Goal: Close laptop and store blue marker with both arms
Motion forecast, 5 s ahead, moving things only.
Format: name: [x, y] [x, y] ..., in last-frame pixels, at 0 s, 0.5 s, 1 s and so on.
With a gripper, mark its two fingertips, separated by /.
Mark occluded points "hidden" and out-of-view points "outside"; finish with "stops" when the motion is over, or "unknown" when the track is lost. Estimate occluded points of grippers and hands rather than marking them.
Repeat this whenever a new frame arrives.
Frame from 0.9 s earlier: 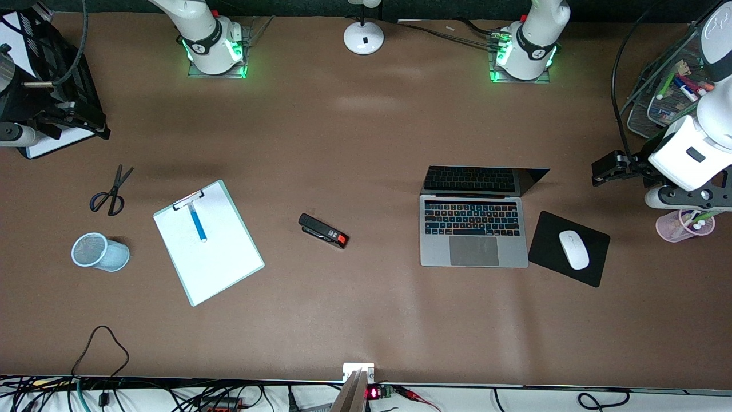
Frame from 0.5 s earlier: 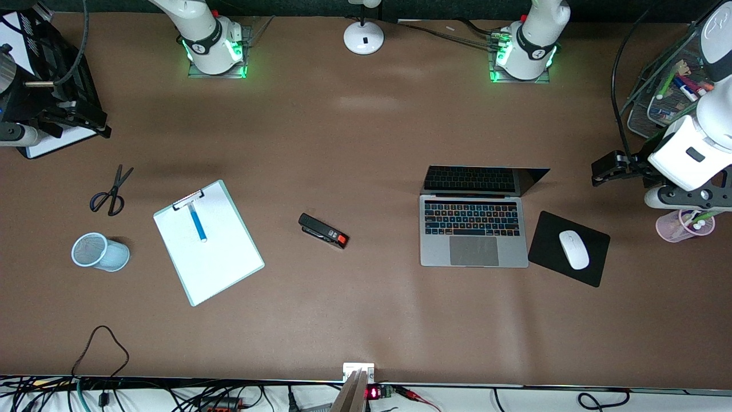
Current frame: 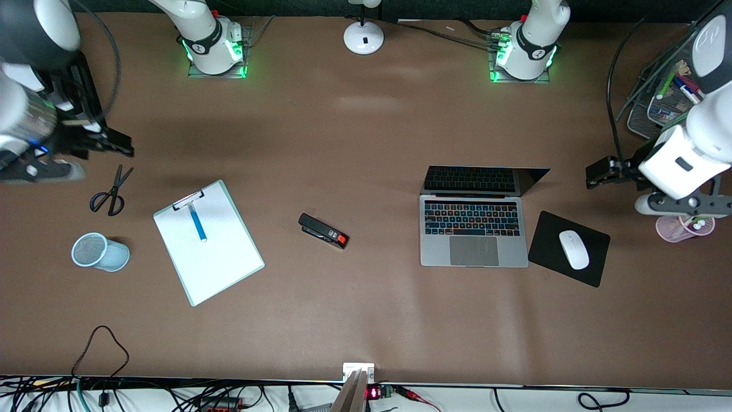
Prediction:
blue marker: [197, 221] [197, 221] [197, 221] hidden hidden hidden hidden hidden [112, 244] [92, 245] [91, 247]
silver laptop: [476, 216] [476, 216] [476, 216] [476, 216] [475, 221] [474, 226] stops
robot's left gripper: [588, 186]/[635, 188] [565, 180]/[608, 183] [541, 160]/[552, 160] [507, 140]/[507, 140] [487, 156]/[487, 156] [481, 181]/[482, 181] [485, 203]/[485, 203] [485, 228]/[485, 228] [476, 241]/[476, 241] stops
robot's right gripper: [86, 158]/[127, 155] [133, 209]/[163, 200] [162, 237]/[184, 226] [180, 247]/[199, 236] [190, 245]/[204, 237] [194, 243]/[203, 238] [192, 246]/[197, 243] [168, 251]/[173, 247] [131, 253]/[135, 248] [96, 254]/[100, 247] [85, 250]/[88, 244]

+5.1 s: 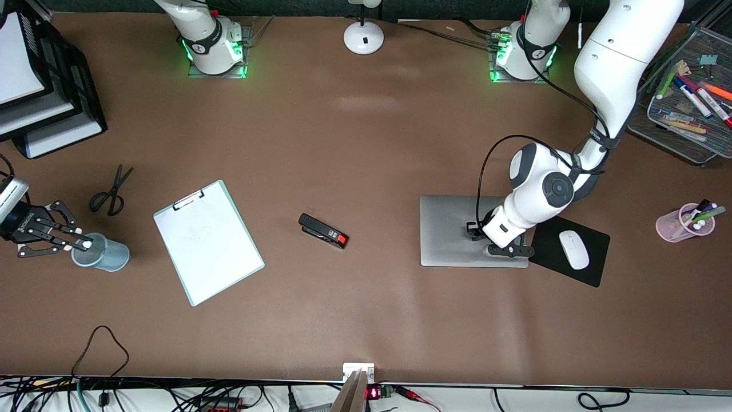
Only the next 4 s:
blue marker: [91, 247] [97, 246] [102, 249] stops
robot's left gripper: [472, 239]/[473, 239] [472, 239]/[472, 239] [482, 236]/[482, 236] [511, 200]/[528, 201] [516, 187]/[557, 190] [558, 195]/[605, 203] [593, 183]/[643, 188] [592, 159]/[640, 163] [591, 160]/[639, 164]
robot's right gripper: [85, 251]/[89, 244] [89, 246]/[92, 240] [91, 244]/[95, 237] [70, 256]/[88, 225] [55, 245]/[77, 211] [46, 220]/[76, 191] [51, 191]/[87, 175] [40, 153]/[82, 150] [60, 136]/[105, 139]

